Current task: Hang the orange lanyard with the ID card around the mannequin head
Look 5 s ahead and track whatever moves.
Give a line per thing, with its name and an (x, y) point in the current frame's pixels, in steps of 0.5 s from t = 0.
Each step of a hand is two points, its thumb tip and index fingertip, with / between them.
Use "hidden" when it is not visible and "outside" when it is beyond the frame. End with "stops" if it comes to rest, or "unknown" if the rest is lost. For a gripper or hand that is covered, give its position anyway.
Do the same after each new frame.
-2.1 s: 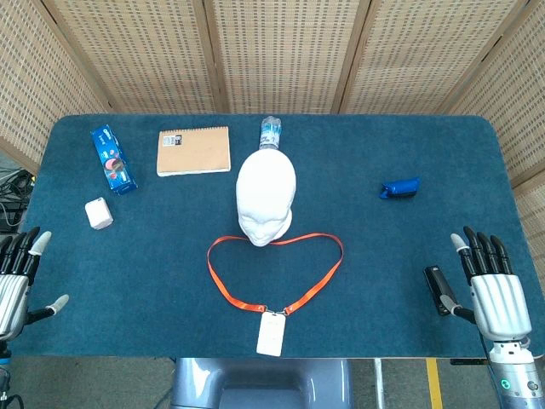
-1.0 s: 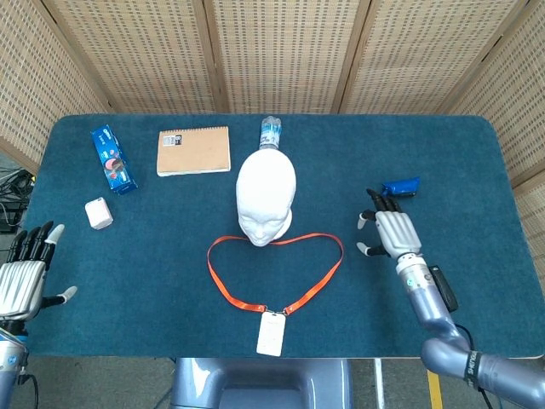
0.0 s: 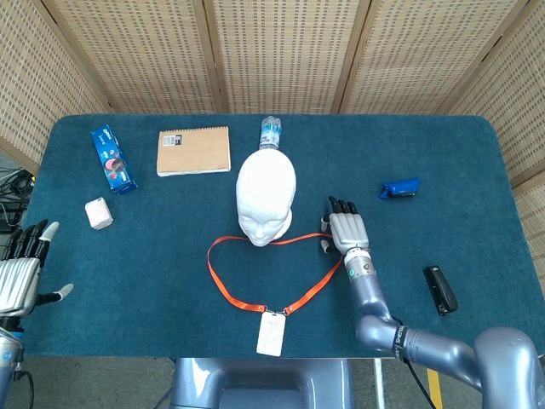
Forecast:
orange lanyard with ID card: (274, 294) (274, 294) (275, 295) (276, 296) (276, 296) (276, 296) (276, 297) (274, 298) (270, 299) (260, 283) (258, 241)
left robot hand: (72, 285)/(58, 222) (72, 285)/(58, 222) (81, 284)/(69, 222) (123, 270)/(122, 216) (192, 241)/(204, 216) (221, 240)/(228, 225) (229, 242)/(232, 235) (228, 244)/(229, 241) (215, 246)/(216, 242) (198, 229)/(199, 224) (197, 189)/(197, 184)
right robot hand: (322, 241)/(324, 231) (326, 241)/(327, 236) (327, 241)/(329, 238) (327, 247)/(328, 243) (322, 252)/(322, 248) (320, 248)/(321, 244) (320, 251)/(321, 246) (320, 254)/(321, 250) (315, 259)/(316, 254) (305, 243)/(305, 238) (310, 199)/(310, 193)

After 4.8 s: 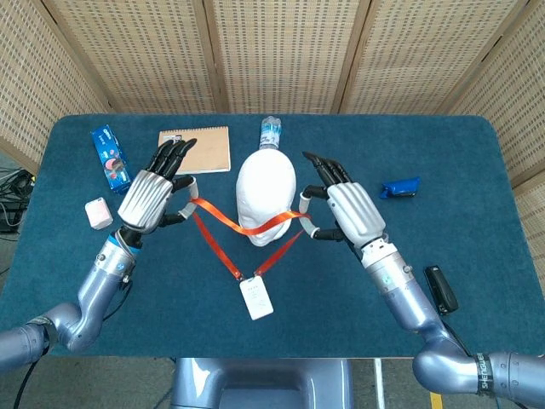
orange lanyard with ID card: (252, 258) (264, 222) (270, 215) (272, 219) (272, 228) (272, 228) (272, 228) (272, 228) (271, 233) (271, 246) (272, 252)
left robot hand: (194, 203)/(194, 198) (202, 172)/(201, 162) (210, 160)/(208, 123) (216, 160)/(210, 102) (188, 180)/(180, 113) (126, 222)/(114, 157) (91, 257)/(74, 193) (88, 260)/(73, 197) (86, 259)/(70, 196) (88, 259)/(72, 196) (87, 264)/(71, 201)
right robot hand: (302, 218)/(302, 213) (318, 175)/(319, 170) (323, 158)/(323, 149) (327, 156)/(335, 121) (356, 171)/(366, 119) (368, 218)/(361, 186) (336, 265)/(320, 249) (300, 276)/(286, 263) (289, 288)/(277, 277) (291, 308)/(278, 298) (314, 296)/(299, 282)

